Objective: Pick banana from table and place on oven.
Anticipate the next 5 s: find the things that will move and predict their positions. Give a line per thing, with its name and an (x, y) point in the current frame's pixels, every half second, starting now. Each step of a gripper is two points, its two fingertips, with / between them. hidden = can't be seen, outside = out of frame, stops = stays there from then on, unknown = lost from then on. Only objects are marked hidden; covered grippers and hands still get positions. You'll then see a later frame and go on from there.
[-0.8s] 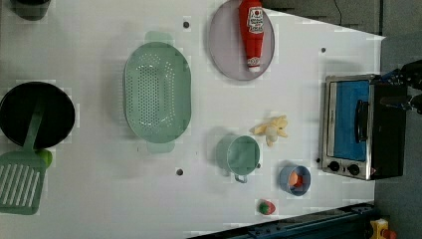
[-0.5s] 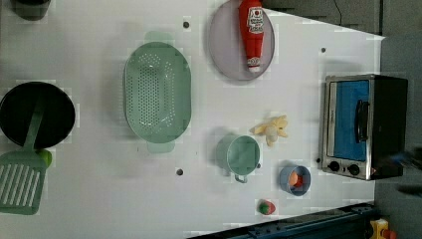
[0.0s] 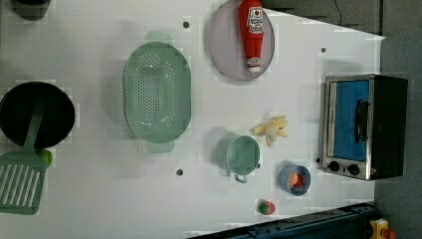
peeled toy banana: (271, 129) (271, 129) (271, 129) (271, 129) (271, 130) (271, 130) (298, 127) (343, 125) (398, 131) (411, 137) (412, 136)
black robot gripper: outside outside (295, 129)/(312, 151) (277, 119)/(291, 140) (267, 122)/(280, 138) (266, 126)/(275, 134) (294, 122)/(302, 130) (338, 118)/(349, 128) (396, 121)/(409, 134) (407, 127)/(420, 136) (406, 129)/(420, 136)

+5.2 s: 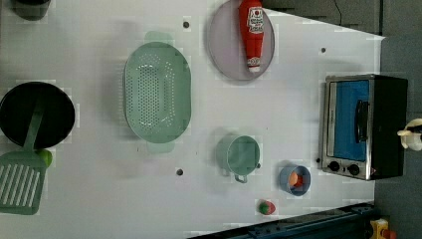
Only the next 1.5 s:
peeled toy banana: (413, 135) (396, 127) (388, 123) (386, 123)
black robot gripper: (405, 128)/(420, 135) (400, 125)/(420, 139) (400, 121)/(420, 138) (403, 116)/(420, 135)

